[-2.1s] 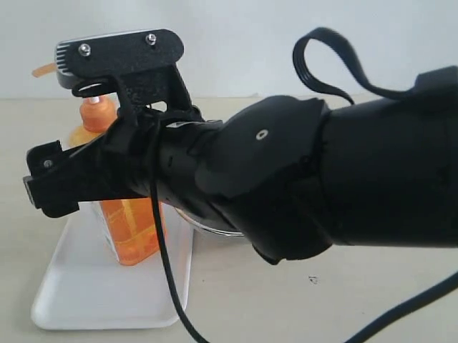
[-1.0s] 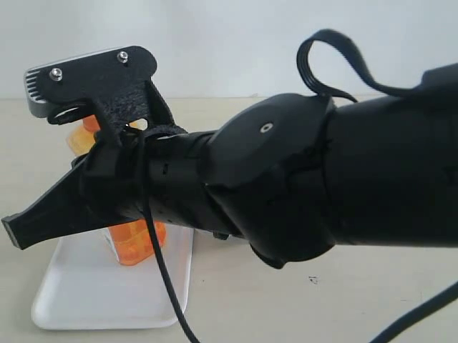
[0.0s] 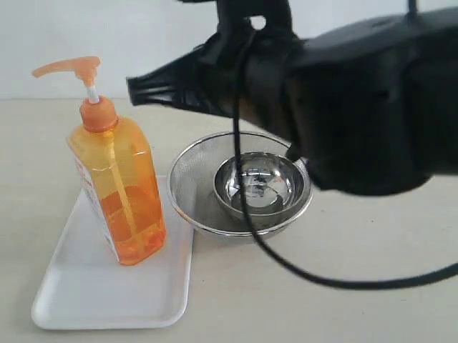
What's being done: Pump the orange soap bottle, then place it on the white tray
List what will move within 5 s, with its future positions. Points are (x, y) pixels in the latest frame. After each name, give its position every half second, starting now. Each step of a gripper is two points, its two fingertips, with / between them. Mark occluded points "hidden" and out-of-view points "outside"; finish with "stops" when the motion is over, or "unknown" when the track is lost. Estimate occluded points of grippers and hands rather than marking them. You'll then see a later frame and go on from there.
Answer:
robot's left gripper: outside outside outside outside outside outside outside outside outside outside (60, 80)/(64, 80)
robot's right gripper: (207, 59)/(208, 59) (390, 23)/(391, 23) outside outside outside outside stops

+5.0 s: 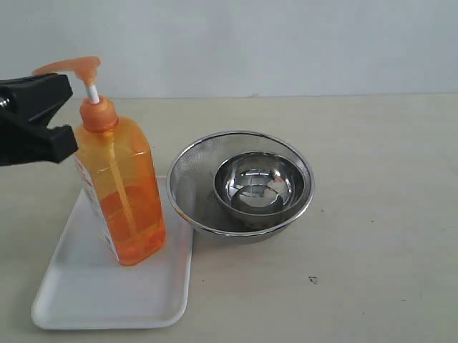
orange soap pump bottle: (117, 179) (117, 179) (117, 179) (118, 179) (120, 179) (112, 173) (102, 167) (101, 168) (102, 171) (105, 161) (108, 171)
robot's left gripper: (60, 80)/(64, 80) (71, 104)/(90, 110) (64, 101)/(129, 116) (86, 105)/(145, 118) (100, 104)/(129, 111) (95, 98)/(124, 107) (75, 86)/(102, 99) (79, 66)/(97, 82) (93, 83)/(106, 101) (100, 80)/(111, 98) (103, 87)/(115, 105)

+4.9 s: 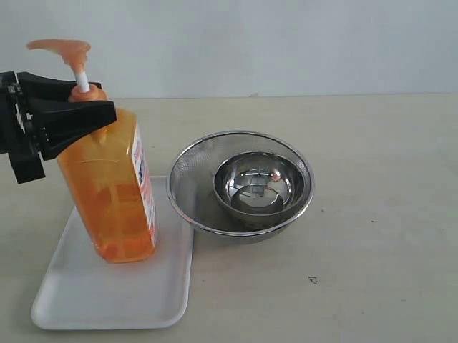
orange soap pump bottle: (108, 170) (110, 176) (112, 181) (114, 186) (113, 186) (112, 189) (114, 191) (117, 194) stops
robot's left gripper: (103, 87)/(115, 105) (113, 109)/(123, 129) (113, 105)/(128, 133) (108, 100)/(132, 148) (99, 119)/(119, 170) (90, 118)/(118, 152) (91, 122)/(117, 154) (59, 108)/(100, 141) (10, 112)/(61, 154) (49, 180)/(51, 269) (43, 176)/(48, 276)

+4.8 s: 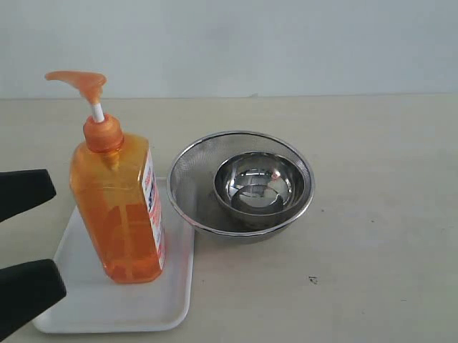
robot's left gripper: (49, 179)/(52, 268) (8, 162)/(34, 296) outside outside outside outside outside outside outside stops

